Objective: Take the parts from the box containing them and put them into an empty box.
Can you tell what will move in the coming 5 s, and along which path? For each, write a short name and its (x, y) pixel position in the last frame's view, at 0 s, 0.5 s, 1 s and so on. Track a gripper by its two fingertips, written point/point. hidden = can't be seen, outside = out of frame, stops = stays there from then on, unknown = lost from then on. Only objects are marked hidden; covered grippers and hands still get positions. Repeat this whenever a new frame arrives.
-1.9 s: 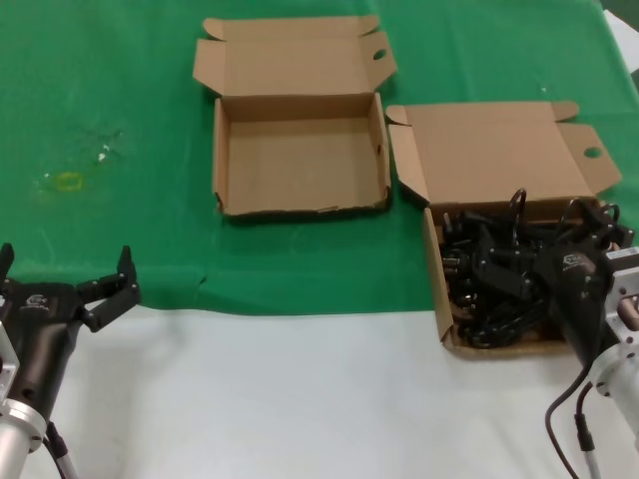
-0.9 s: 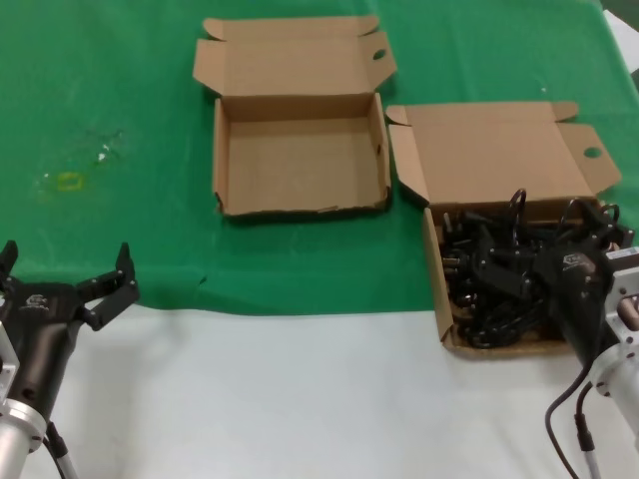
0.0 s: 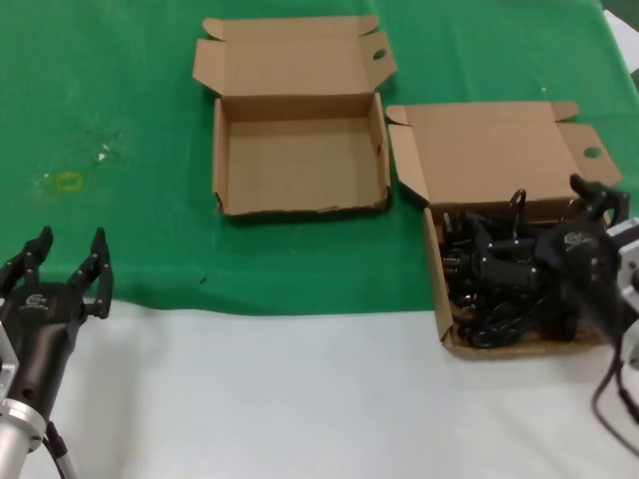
robot's left gripper: (41, 241)/(94, 239) (57, 238)/(80, 237) (65, 237)/(72, 237) stops
robot's right gripper: (479, 226)/(573, 182) (489, 248)/(544, 158) (546, 279)/(537, 177) (557, 277)/(519, 183) (561, 288)/(513, 202) (558, 285)/(510, 202) (550, 284)/(508, 210) (534, 276)/(510, 232) (525, 273)/(513, 253) (519, 267)/(514, 258) (522, 249)/(518, 241)

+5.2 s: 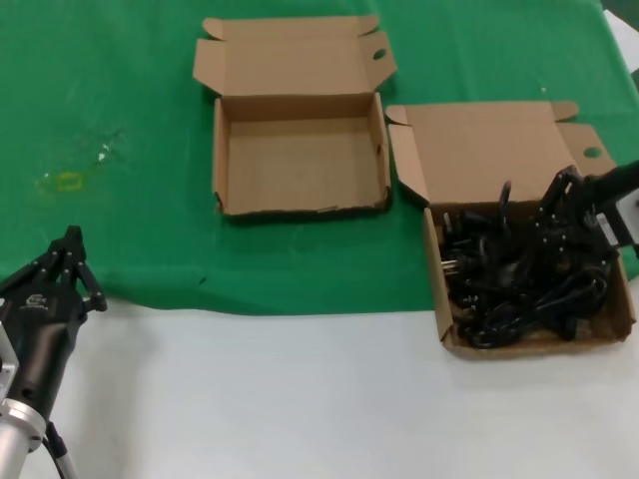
black bundled power cord: (517, 244) (518, 246) (519, 246) (519, 247) (519, 248) (518, 247) (517, 243) (509, 224) (480, 198) (439, 170) (427, 152)
robot's right gripper: (523, 243)/(519, 234) (529, 253)/(524, 244) (556, 262)/(541, 236) (560, 266)/(533, 216) (547, 262)/(526, 225) (536, 268)/(525, 249) (533, 258)/(526, 245) (530, 238)/(524, 225) (484, 211)/(479, 197) (448, 179)/(443, 165) (442, 161)/(437, 147)

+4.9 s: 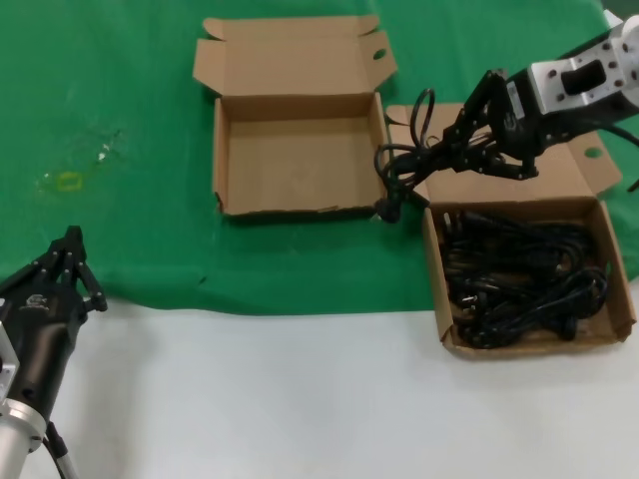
black bundled power cord: (435, 157) (395, 133) (351, 123) (326, 120) (313, 121) (304, 123) (306, 132) (307, 144) (309, 152) stops
robot's right gripper: (445, 164)/(440, 150) (409, 143)/(405, 128) (357, 132)/(354, 118) (328, 125)/(325, 111) (315, 122)/(313, 108) (305, 135)/(303, 122) (308, 142)/(307, 129) (311, 138)/(310, 123) (305, 136)/(302, 105) (305, 140)/(301, 80) (288, 181)/(294, 95)

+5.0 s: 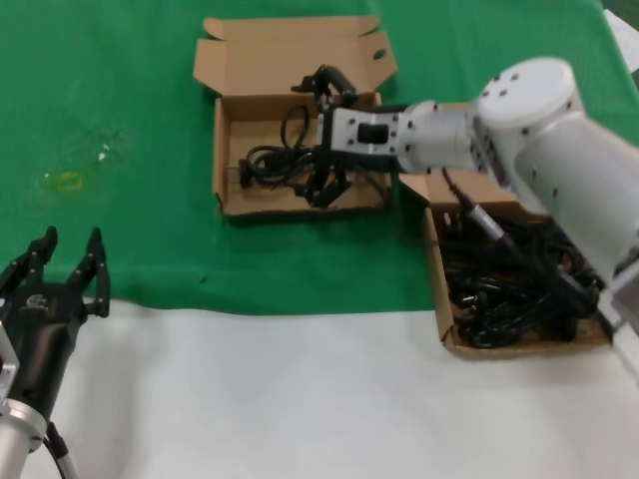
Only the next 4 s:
robot's left gripper: (54, 238)/(82, 237) (37, 242)/(97, 240) (13, 250)/(114, 247) (5, 254)/(120, 251) stops
robot's right gripper: (288, 181)/(294, 95) (269, 217)/(301, 132) (289, 229)/(346, 159) (350, 231)/(425, 182) (441, 233)/(532, 205) (477, 232)/(575, 211) stops

